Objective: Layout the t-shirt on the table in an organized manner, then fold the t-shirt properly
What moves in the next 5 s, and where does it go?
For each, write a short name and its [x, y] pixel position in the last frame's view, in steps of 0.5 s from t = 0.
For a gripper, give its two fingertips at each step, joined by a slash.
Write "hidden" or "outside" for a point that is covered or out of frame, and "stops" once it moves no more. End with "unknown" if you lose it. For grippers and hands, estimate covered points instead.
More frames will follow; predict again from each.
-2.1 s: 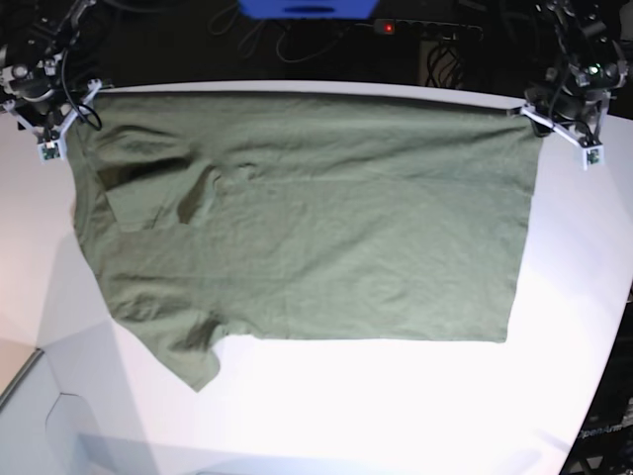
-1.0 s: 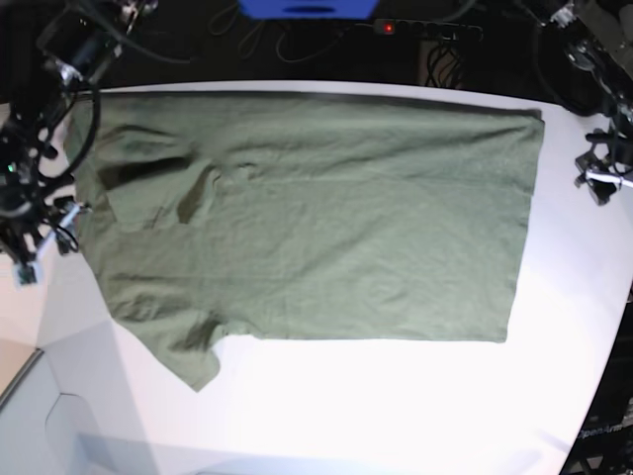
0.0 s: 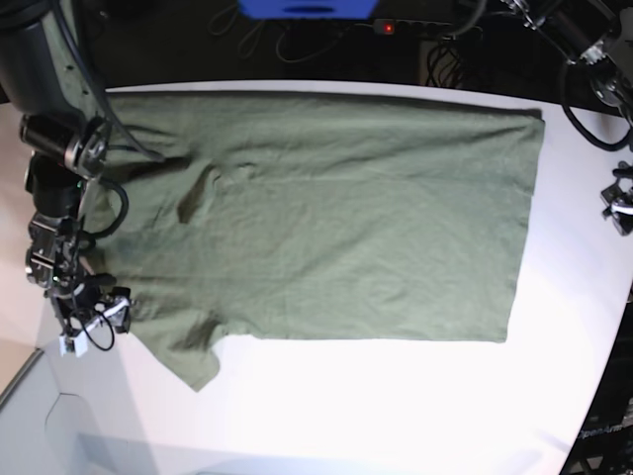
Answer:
green t-shirt: [298, 221] [298, 221] [298, 221] [298, 221] [298, 221] [298, 221] [295, 224] [295, 216] [291, 209] [290, 195] [288, 179]
robot's left gripper: outside/[621, 232] outside/[614, 236] [581, 309]/[550, 321] [528, 326]/[496, 329] [513, 316]/[481, 318] [501, 314]/[499, 314] [495, 336]/[493, 336] [508, 328]/[507, 328] [502, 309]/[501, 309] [524, 286]/[523, 287] [522, 253]/[520, 253]
robot's right gripper: [125, 330]/[98, 326] [124, 310]/[105, 307] [119, 307]/[117, 307] [115, 304]/[114, 303] [116, 304]/[114, 303] [116, 304]/[114, 303] [101, 310]/[99, 310] [94, 297]/[93, 297] [77, 304]/[75, 304] [78, 275]/[76, 275] [67, 238]/[65, 238]

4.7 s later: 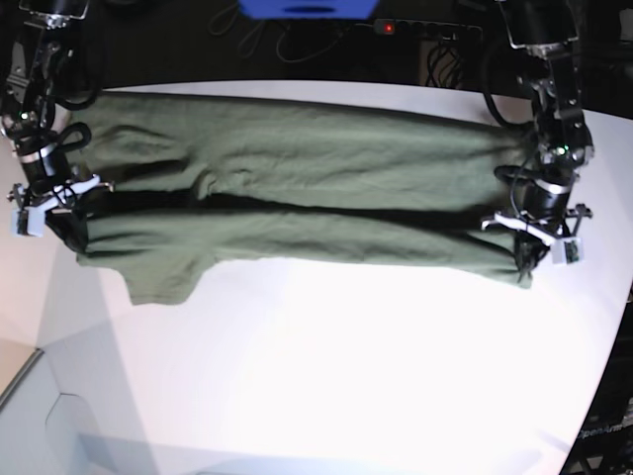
green t-shirt: [290, 187] [287, 174] [286, 168] [285, 163] [284, 158] [284, 156] stops
robot's left gripper: [522, 270]/[520, 270] [521, 249]/[519, 249] [514, 217]/[512, 217] [536, 220]/[534, 220] [529, 195]/[528, 195] [528, 187]/[526, 187] [543, 182]/[512, 183] [542, 180]/[510, 181] [542, 177]/[511, 179] stops
robot's right gripper: [82, 251]/[80, 251] [68, 232]/[66, 232] [79, 201]/[77, 201] [75, 192]/[73, 193] [81, 170]/[79, 171] [86, 159]/[84, 159] [89, 154]/[67, 158] [67, 186]/[45, 186] [135, 248]/[108, 252] [155, 243]/[129, 247] [159, 242]/[158, 243]

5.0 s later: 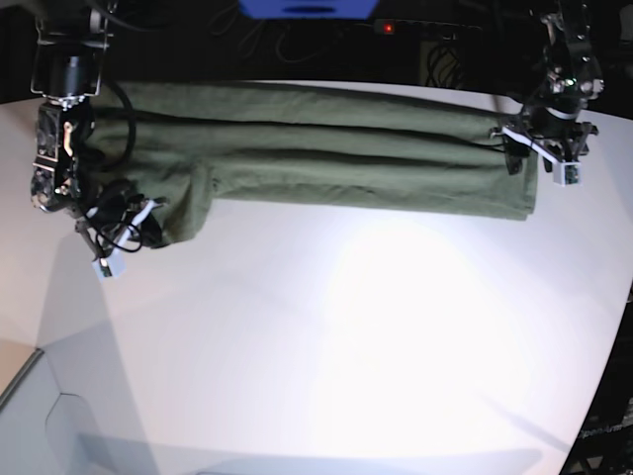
green t-shirt: [285, 151] [286, 150] [287, 149] [289, 147] [289, 147] [289, 147] [289, 147] [289, 147] [294, 147] [313, 154] [322, 161]
robot's left gripper: [542, 173]/[511, 174] [542, 173]/[511, 174] [543, 174]/[511, 175] [543, 174]/[511, 175] [555, 185]/[520, 190] [545, 179]/[503, 185] [535, 172]/[504, 177] [511, 184]/[494, 185] [506, 182]/[503, 182] [545, 180]/[542, 181] [539, 200]/[536, 200]
robot's right gripper: [159, 242]/[158, 243] [141, 247]/[139, 247] [90, 179]/[89, 179] [95, 150]/[94, 150] [109, 140]/[108, 140] [109, 140]/[108, 140] [109, 141]/[108, 141] [105, 142]/[104, 142] [105, 147]/[104, 147] [139, 166]/[138, 166] [141, 164]/[140, 164]

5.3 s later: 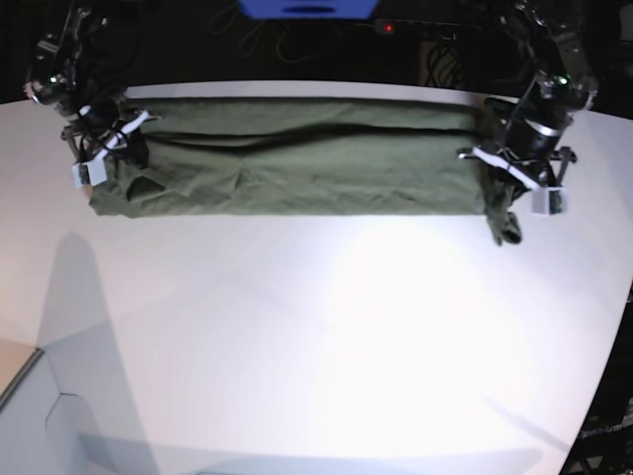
green t-shirt: [311, 159] [276, 158] [268, 158] stops
robot's left gripper: [490, 208]/[486, 208] [376, 192]/[372, 191] [337, 196]/[333, 195] [325, 187]/[321, 186] [331, 193]/[311, 186] [349, 221]/[321, 213] [457, 200]/[457, 200] [465, 187]/[465, 187] stops
robot's right gripper: [144, 163]/[143, 164] [145, 162]/[144, 163] [145, 162]/[144, 162] [145, 162]/[144, 162] [145, 162]/[144, 162] [145, 163]/[144, 163] [149, 163]/[140, 164] [137, 179]/[106, 183] [120, 170]/[90, 167] [120, 176]/[92, 172] [129, 173]/[124, 172]

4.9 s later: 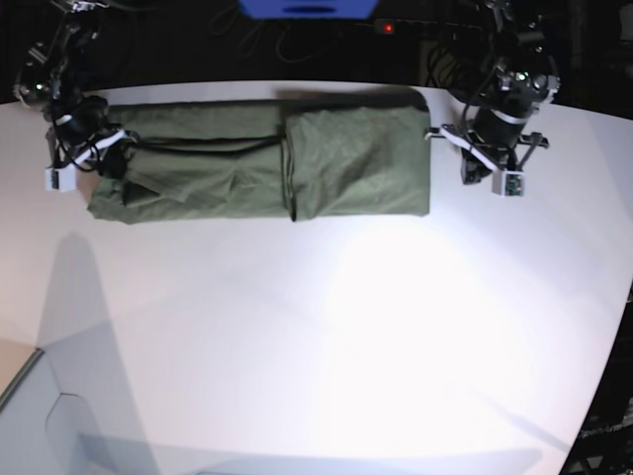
green t-shirt: [264, 157] [272, 158] [288, 158] [307, 158] [325, 158] [336, 156] [347, 155] [355, 153] stops
robot's left gripper: [464, 183]/[464, 183] [462, 170]/[462, 170] [454, 171]/[454, 171] [441, 173]/[440, 173] [440, 173]/[440, 173] [440, 173]/[440, 173] [439, 173]/[439, 173] [439, 173]/[439, 173] [439, 173]/[439, 173] [440, 172]/[440, 172] [476, 178]/[476, 178]
robot's right gripper: [125, 172]/[120, 171] [123, 181]/[118, 181] [135, 194]/[130, 195] [185, 184]/[179, 186] [277, 181]/[271, 185] [328, 185]/[324, 190] [377, 186]/[373, 191] [405, 172]/[402, 177] [413, 172]/[410, 178] [430, 156]/[422, 175] [376, 194]/[364, 211]

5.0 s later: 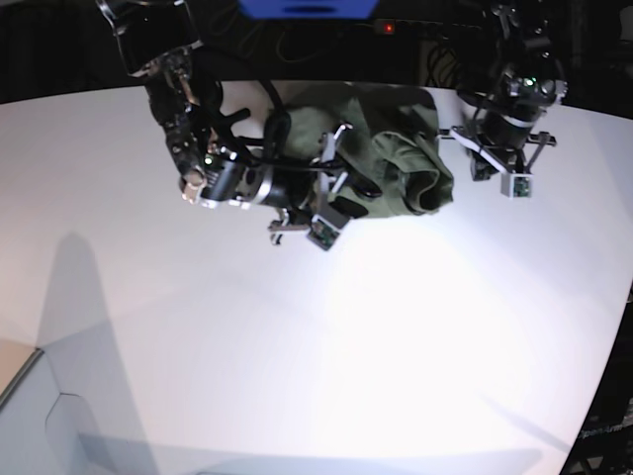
green t-shirt: [358, 152] [358, 152] [358, 153] [359, 153] [359, 153] [359, 153] [359, 153] [359, 153] [359, 153] [348, 154] [324, 154]
robot's left gripper: [476, 178]/[476, 178] [534, 184]/[534, 184] [534, 174]/[533, 174] [518, 163]/[504, 161] [469, 198]/[469, 198] [440, 186]/[439, 186] [454, 234]/[454, 234] [527, 189]/[495, 190] [453, 171]/[416, 165] [431, 176]/[393, 172] [381, 179]/[374, 178]
robot's right gripper: [376, 194]/[364, 211] [385, 137]/[376, 154] [397, 107]/[390, 125] [320, 193]/[307, 209] [310, 193]/[296, 208] [306, 182]/[292, 197] [292, 167]/[279, 181] [240, 195]/[212, 214] [235, 190]/[205, 210] [235, 183]/[205, 203] [202, 195]/[170, 210]

